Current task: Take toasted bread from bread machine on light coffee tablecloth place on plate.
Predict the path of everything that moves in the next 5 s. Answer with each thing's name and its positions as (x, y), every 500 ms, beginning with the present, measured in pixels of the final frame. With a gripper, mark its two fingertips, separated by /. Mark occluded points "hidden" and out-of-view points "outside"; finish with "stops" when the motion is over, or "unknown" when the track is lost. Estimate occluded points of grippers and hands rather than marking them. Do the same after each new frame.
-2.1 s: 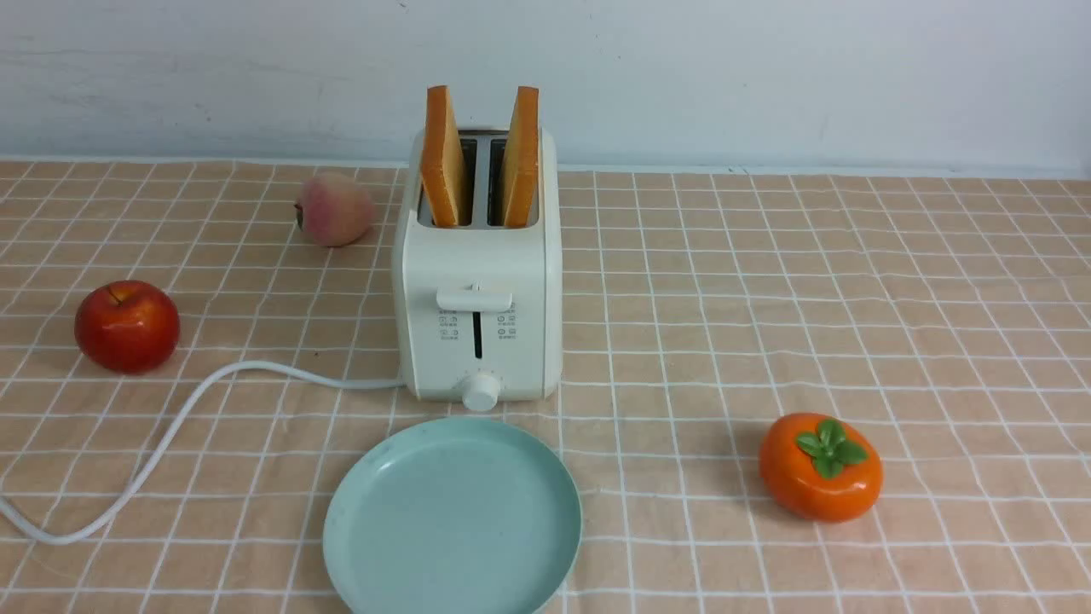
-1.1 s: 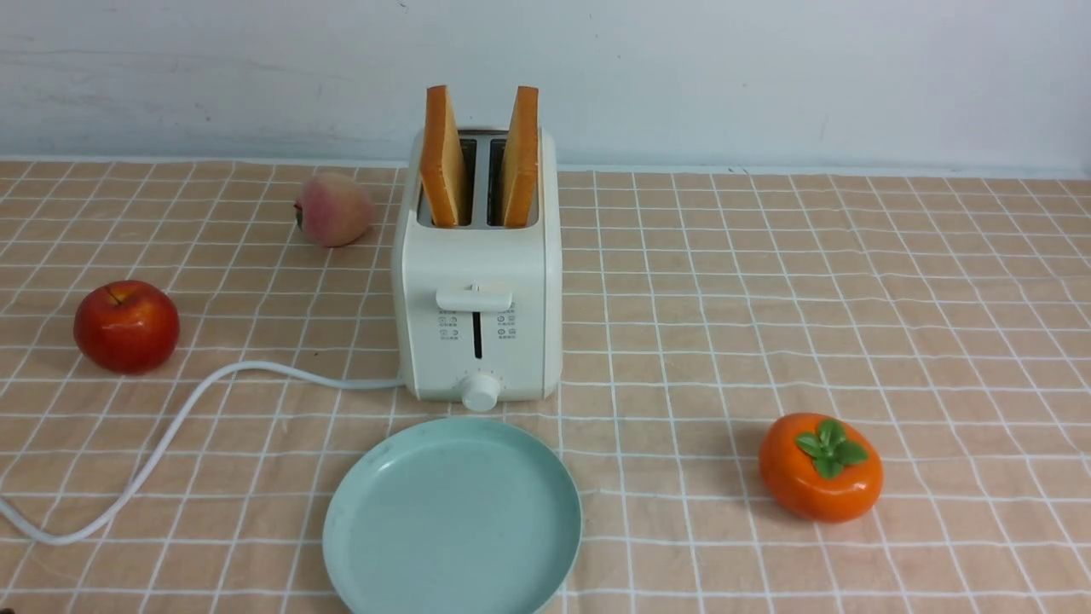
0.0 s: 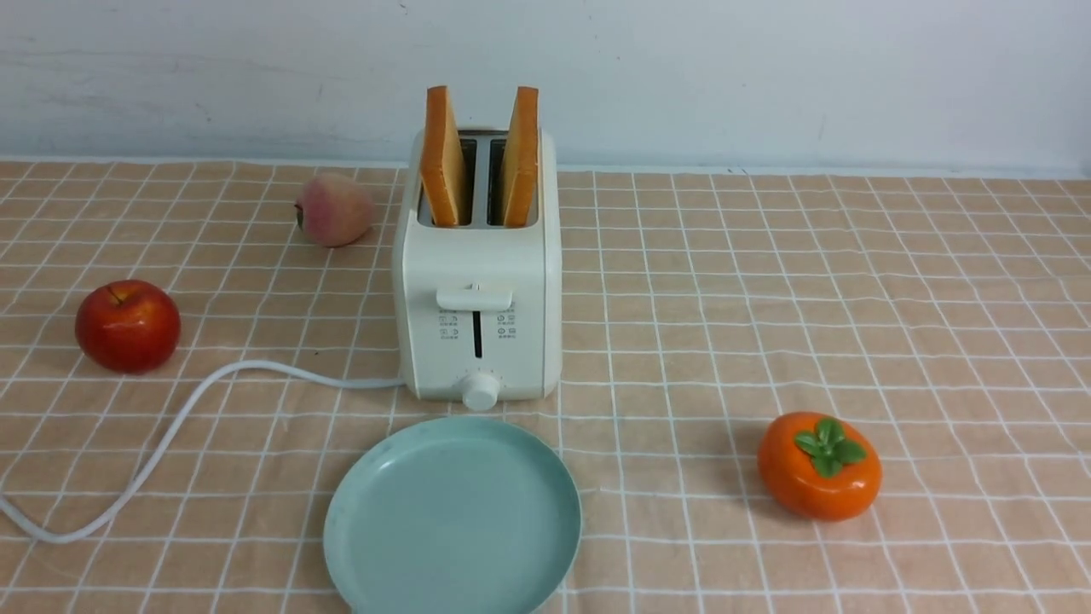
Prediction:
toast slice: (443, 157) (443, 157) (443, 157) (427, 139) (344, 52) (412, 276) (472, 423) (471, 480) (457, 518) stops
robot's left gripper: outside (244, 329)/(244, 329) (374, 124)/(400, 119) (440, 194)/(487, 186) outside (420, 379)/(434, 373) (454, 469)/(465, 461) (420, 524)/(470, 508) (161, 588)/(161, 588) outside outside
robot's right gripper: outside (985, 478)/(986, 478) (965, 512)/(967, 512) (964, 501)/(967, 501) (963, 501)/(968, 501) (962, 508)/(969, 509) (962, 511)/(970, 512) (961, 510)/(970, 511) (950, 288)/(959, 290) (603, 155)/(648, 156) (512, 183)/(548, 181)

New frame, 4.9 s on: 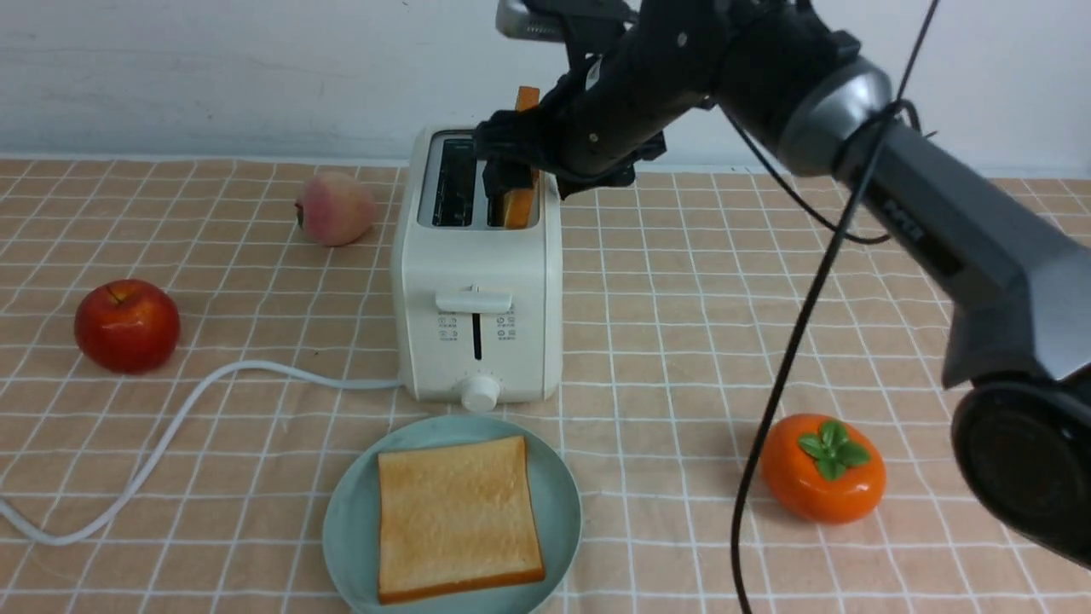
toast slice: (522, 159) (516, 243) (511, 328) (504, 410) (493, 480) (489, 508) stops
robot's right gripper: (495, 187)/(559, 185) outside (700, 202)/(718, 203) (504, 392)/(517, 398) (464, 464)/(511, 476) (756, 383)/(770, 382) outside outside stops

